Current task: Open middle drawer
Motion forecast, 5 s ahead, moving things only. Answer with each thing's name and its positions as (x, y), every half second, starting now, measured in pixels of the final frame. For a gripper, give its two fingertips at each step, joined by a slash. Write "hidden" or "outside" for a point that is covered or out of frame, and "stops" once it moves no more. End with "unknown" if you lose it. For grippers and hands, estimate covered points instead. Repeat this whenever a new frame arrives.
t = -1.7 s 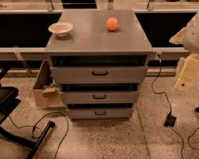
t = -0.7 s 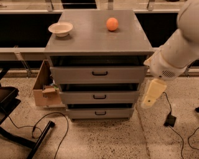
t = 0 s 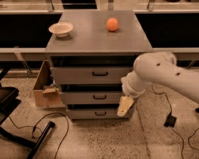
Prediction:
robot gripper: (120, 115)/(122, 79) (117, 114)/(118, 80) (119, 114)/(120, 82) (125, 113)/(125, 83) (132, 110)/(129, 83) (133, 111)/(130, 85) (132, 113)/(129, 88) (130, 113)/(128, 89) (129, 111)/(127, 88) (128, 108)/(126, 88) (127, 105)/(126, 91)

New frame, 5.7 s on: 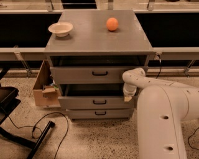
robot gripper: (127, 101)/(126, 97) (127, 102)/(126, 98) (127, 102)/(126, 98) (128, 108)/(126, 92) (128, 110)/(126, 92) (127, 111)/(125, 94) (126, 115)/(125, 98) (124, 119)/(123, 101) (123, 119)/(123, 101) (125, 127)/(123, 101) (126, 131)/(123, 101)

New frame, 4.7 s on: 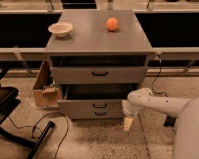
gray drawer with black handle: (99, 99) (100, 99) (100, 99) (100, 99) (100, 99) (100, 99) (100, 99) (100, 100) (100, 102) (100, 105) (100, 105)
robot gripper: (126, 130)/(123, 101) (127, 130)/(123, 103) (129, 128)/(125, 101) (130, 125)/(126, 96) (127, 122)/(125, 94) (125, 119)/(123, 92) (125, 120)/(123, 93) (124, 119)/(123, 100) (124, 113)/(124, 106) (125, 118)/(125, 112) (126, 119)/(126, 113)

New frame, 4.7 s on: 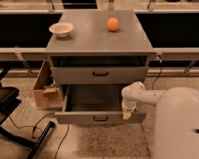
robot gripper: (126, 119)/(126, 113) (126, 119)/(126, 113) (126, 120)/(126, 114) (127, 122)/(126, 115) (127, 123)/(127, 116) (127, 123)/(127, 117) (127, 124)/(127, 118) (128, 125)/(127, 118) (128, 125)/(128, 119) stops

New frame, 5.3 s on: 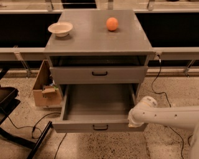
gray drawer with black handle: (100, 109) (100, 110) (100, 110) (100, 110) (100, 110) (100, 110) (100, 110) (100, 112) (100, 113) (100, 114) (100, 115)
robot gripper: (130, 126)/(129, 120) (130, 127)/(130, 121) (131, 127)/(130, 121) (133, 133)/(130, 115) (135, 139)/(131, 108) (135, 142)/(131, 111) (134, 148)/(131, 118) (133, 148)/(132, 123) (133, 144)/(132, 125) (133, 141)/(132, 127) (133, 141)/(132, 130)

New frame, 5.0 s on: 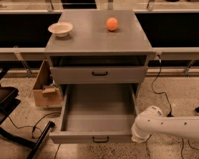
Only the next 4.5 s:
robot gripper: (133, 141)/(132, 130) (134, 142)/(133, 133) (134, 142)/(133, 134) (135, 148)/(133, 133) (136, 153)/(133, 129) (136, 156)/(132, 124) (133, 157)/(128, 121) (134, 151)/(130, 113) (136, 146)/(131, 106) (139, 140)/(135, 97)

